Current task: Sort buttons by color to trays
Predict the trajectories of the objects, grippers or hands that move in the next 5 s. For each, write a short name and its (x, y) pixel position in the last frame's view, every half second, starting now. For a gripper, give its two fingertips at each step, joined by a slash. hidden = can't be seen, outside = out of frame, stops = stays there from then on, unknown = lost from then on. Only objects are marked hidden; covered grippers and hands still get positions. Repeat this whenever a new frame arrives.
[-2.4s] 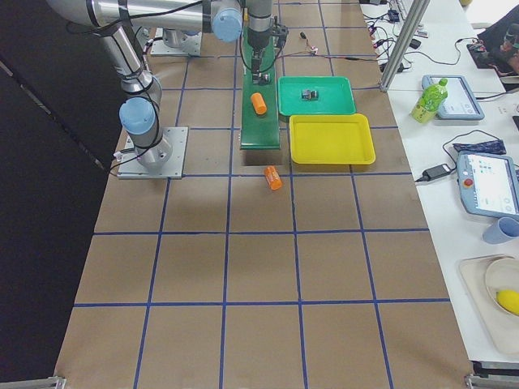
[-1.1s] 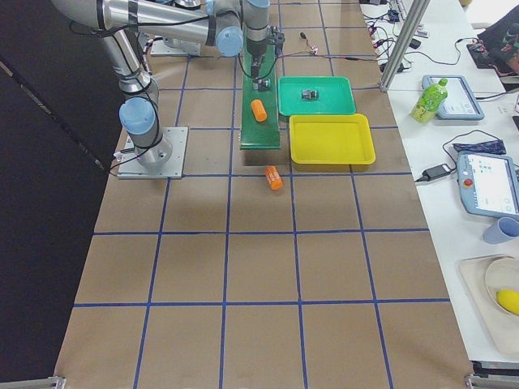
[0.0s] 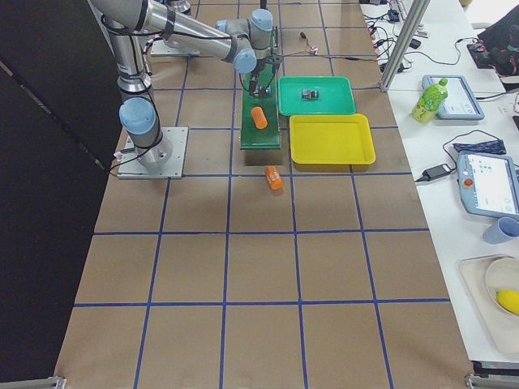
plain orange cylinder: (259, 118) (259, 120) (259, 123) (259, 126) (259, 129) (259, 131) (259, 135) (259, 142) (262, 161) (257, 171) (251, 178)
green push button: (262, 91) (263, 93) (266, 86) (282, 87) (302, 92) (317, 95) (319, 98) stops
yellow push button: hidden hidden hidden hidden hidden (260, 70) (260, 72) (260, 75) (260, 77) (261, 80) (261, 83)
robot's left gripper: (264, 8)/(262, 15) (265, 23)/(267, 30) (260, 35)/(262, 42) (263, 26)/(265, 35) outside/(268, 0) outside stops
robot's right gripper: (255, 80)/(251, 94) (253, 88)/(250, 96) (257, 86)/(255, 91) (279, 79)/(277, 84) (308, 87)/(307, 92) (313, 95)/(311, 102) (310, 78)/(302, 91) (288, 72)/(269, 80) (276, 74)/(255, 79) (272, 76)/(252, 81) (271, 80)/(251, 86)

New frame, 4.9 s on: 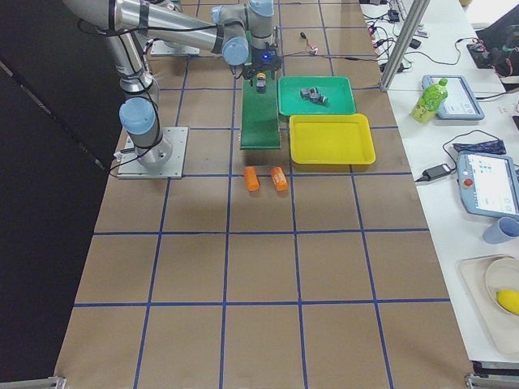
yellow push button: (261, 83) (261, 86) (261, 89) (261, 92) (262, 94) (266, 92) (284, 109) (302, 126) (313, 137) (312, 139) (312, 142)
robot's right gripper: (271, 79)/(251, 84) (269, 86)/(250, 91) (269, 87)/(250, 92) (267, 91)/(250, 96) (266, 94)/(254, 97) (272, 93)/(263, 96) (300, 106)/(290, 110) (313, 133)/(304, 137) (320, 128)/(304, 136) (302, 98)/(283, 108) (273, 74)/(254, 84)

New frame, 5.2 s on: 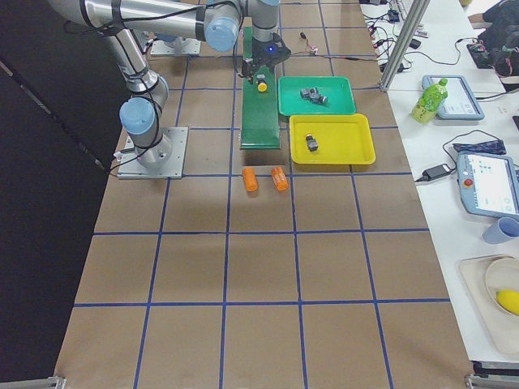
yellow push button: (262, 84) (262, 88) (262, 91) (262, 94) (262, 97) (262, 99) (264, 101) (276, 105) (294, 111) (312, 116) (324, 125)
robot's left gripper: outside outside outside outside outside outside outside outside outside/(272, 0) outside outside
robot's right gripper: (267, 73)/(248, 82) (262, 80)/(242, 88) (265, 89)/(246, 97) (270, 92)/(251, 98) (277, 93)/(258, 99) (276, 95)/(257, 101) (275, 98)/(256, 103) (271, 103)/(264, 105) (283, 94)/(276, 95) (312, 111)/(305, 114) (328, 124)/(321, 129)

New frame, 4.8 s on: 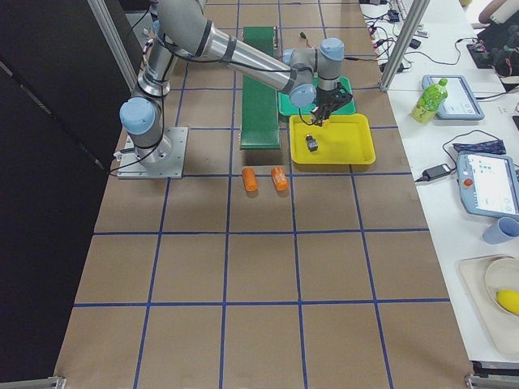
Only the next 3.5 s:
yellow push button: (321, 119) (326, 131) stops
robot's right gripper: (323, 121)/(317, 124) (329, 121)/(320, 129) (312, 95)/(302, 107) (280, 65)/(274, 79) (265, 60)/(261, 74) (266, 53)/(263, 69) stops

